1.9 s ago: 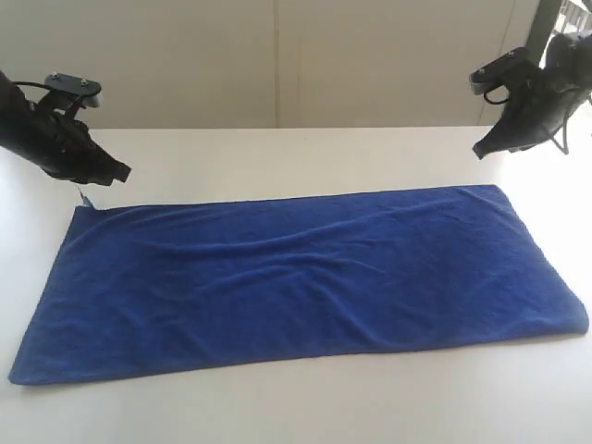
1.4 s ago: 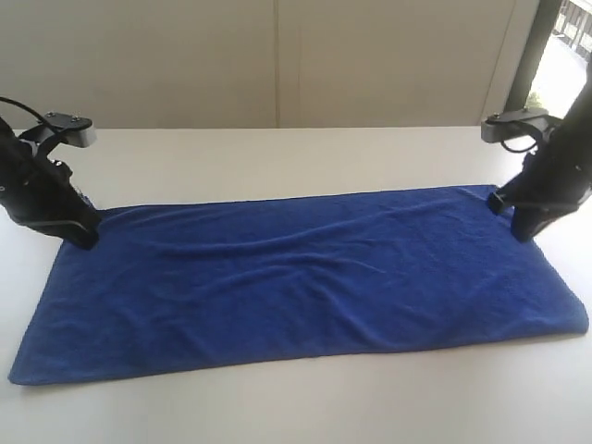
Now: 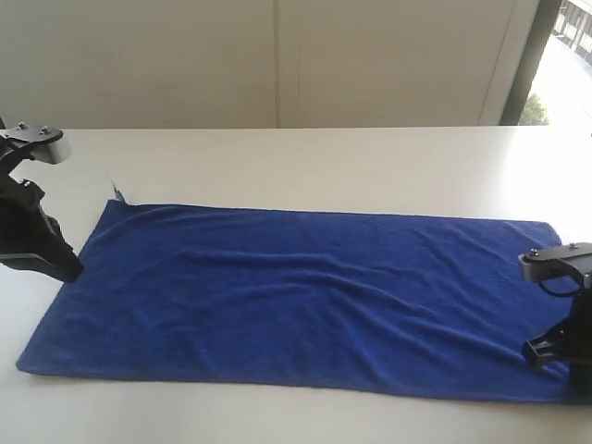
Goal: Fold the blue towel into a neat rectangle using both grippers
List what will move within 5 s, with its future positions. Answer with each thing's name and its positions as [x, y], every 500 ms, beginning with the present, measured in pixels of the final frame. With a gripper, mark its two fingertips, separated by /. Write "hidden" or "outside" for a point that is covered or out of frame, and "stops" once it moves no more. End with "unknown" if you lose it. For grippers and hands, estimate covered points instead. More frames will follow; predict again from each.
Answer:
robot's left gripper: [68, 267]/[70, 269] [68, 325]/[71, 326] [95, 336]/[97, 337] [79, 356]/[81, 357] [60, 372]/[62, 374] [52, 286]/[54, 288] [52, 289]/[55, 291] [71, 275]/[73, 277] stops
robot's right gripper: [580, 396]/[580, 396] [556, 290]/[556, 290] [543, 285]/[543, 285] [532, 236]/[533, 236] [524, 250]/[524, 250] [537, 237]/[537, 237] [559, 217]/[559, 217] outside [571, 272]/outside [571, 276]/outside [571, 281]/outside

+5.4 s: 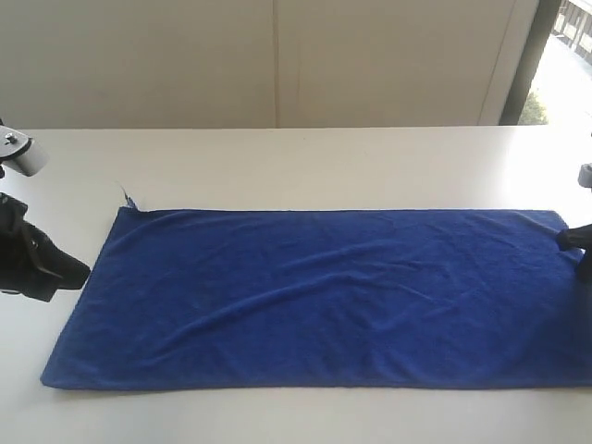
blue towel: [333, 300] [329, 300] [252, 298] [216, 300] [213, 300] [211, 301] [208, 302] [208, 302] [208, 302] [221, 302] [296, 297]
robot's left gripper: [72, 271]/[74, 273] [73, 271]/[75, 272] [58, 242]/[61, 243] outside outside outside [78, 185]/[80, 187] [116, 193]/[118, 208] [122, 199]/[125, 221] [127, 189]/[132, 210] [128, 187]/[134, 209]
robot's right gripper: [574, 282]/[585, 283] [555, 264]/[557, 264] [304, 196]/[305, 196] [138, 224]/[139, 223] [102, 252]/[107, 249] [131, 205]/[165, 176] [199, 255]/[224, 230] [198, 241]/[220, 214] [275, 241]/[285, 233] [311, 275]/[311, 275] [388, 276]/[388, 276]

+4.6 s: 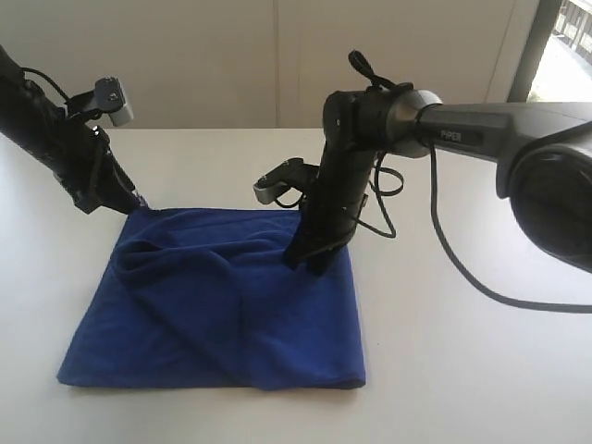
blue towel: [225, 302] [314, 296] [325, 292] [325, 292] [325, 292] [325, 292] [325, 292] [325, 292] [325, 292] [323, 293] [314, 296]
robot's left gripper: [127, 188]/[132, 210] [131, 186]/[137, 207] [174, 168]/[180, 187] [228, 193]/[237, 219] [234, 203]/[243, 231] [243, 212]/[252, 236] [246, 218]/[248, 222] [239, 215]/[241, 217] [229, 212]/[231, 213] [219, 211]/[221, 213] [217, 222]/[219, 223]
robot's right gripper: [320, 277]/[320, 277] [398, 271]/[398, 270] [402, 249]/[402, 249] [316, 237]/[334, 221] [295, 253]/[314, 234] [300, 273]/[312, 261] [292, 282]/[293, 280] [264, 300]/[264, 299] [224, 334]/[224, 333] [204, 344]/[205, 344] [179, 374]/[190, 357]

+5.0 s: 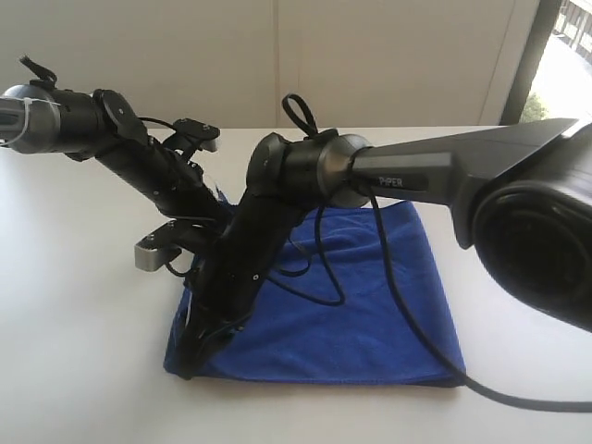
robot's left gripper: [217, 222]/[219, 223] [199, 218]/[219, 228] [200, 192]/[220, 205] [217, 193]/[232, 209] [226, 200]/[237, 218] [232, 211]/[238, 219] [227, 203]/[229, 204] [206, 194]/[208, 196] [206, 208]/[208, 210] [194, 174]/[217, 190] [224, 264]/[225, 265]
robot's right gripper: [179, 374]/[190, 357] [183, 355]/[198, 329] [232, 315]/[247, 301] [292, 323]/[292, 323] [290, 335]/[290, 335] [290, 335]/[290, 335] [290, 335]/[290, 335] [291, 338]/[291, 337] [291, 338]/[291, 338] [291, 338]/[291, 338] [303, 270]/[303, 270]

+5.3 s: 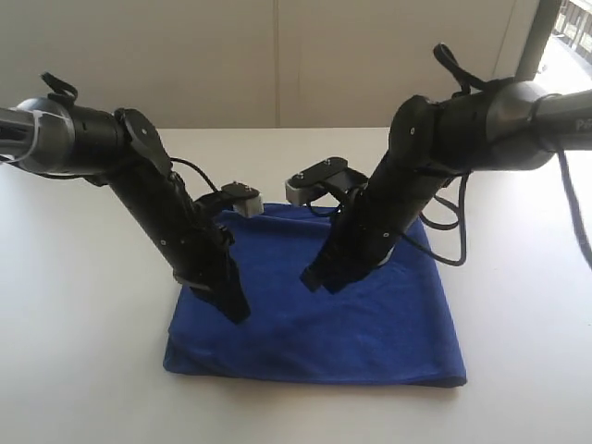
blue towel: [312, 296] [310, 297] [308, 298] [307, 299] [307, 299] [307, 299] [306, 300] [301, 304] stops
robot's left gripper: [240, 317]/[241, 318] [217, 339]/[218, 341] [172, 357]/[173, 359] [196, 224]/[198, 227] [191, 184]/[193, 184] [194, 198]/[207, 206] [203, 199]/[215, 208] [207, 203]/[212, 207] [191, 213]/[202, 222] [197, 217]/[200, 220] [211, 197]/[212, 198]
robot's right gripper: [327, 285]/[327, 285] [328, 310]/[328, 310] [326, 311]/[326, 311] [325, 309]/[325, 309] [279, 296]/[279, 296] [230, 369]/[230, 369] [210, 336]/[211, 336] [192, 372]/[192, 372] stops

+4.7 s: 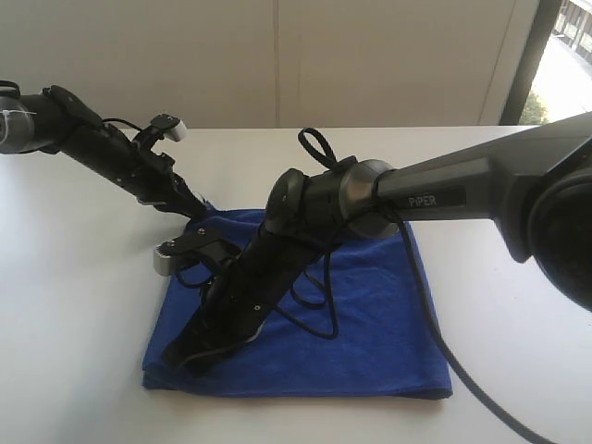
blue towel: [298, 306] [298, 301] [295, 297] [290, 297] [290, 302] [292, 303] [292, 303] [292, 303] [297, 302] [311, 301] [355, 307]
robot's left gripper: [202, 216]/[203, 217] [213, 178]/[214, 179] [203, 166]/[204, 168] [189, 172]/[191, 174] [179, 191]/[189, 199] [200, 175]/[201, 175] [231, 326]/[232, 327] [190, 366]/[191, 367] [176, 404]/[177, 405] [177, 280]/[178, 283] [168, 248]/[169, 251]
robot's right gripper: [193, 373]/[194, 373] [194, 373]/[194, 373] [195, 374]/[195, 374] [195, 374]/[195, 374] [195, 374]/[196, 374] [257, 301]/[257, 301] [392, 223]/[392, 223] [370, 213]/[371, 213] [365, 216]/[365, 216] [407, 230]/[407, 230] [479, 281]/[480, 281]

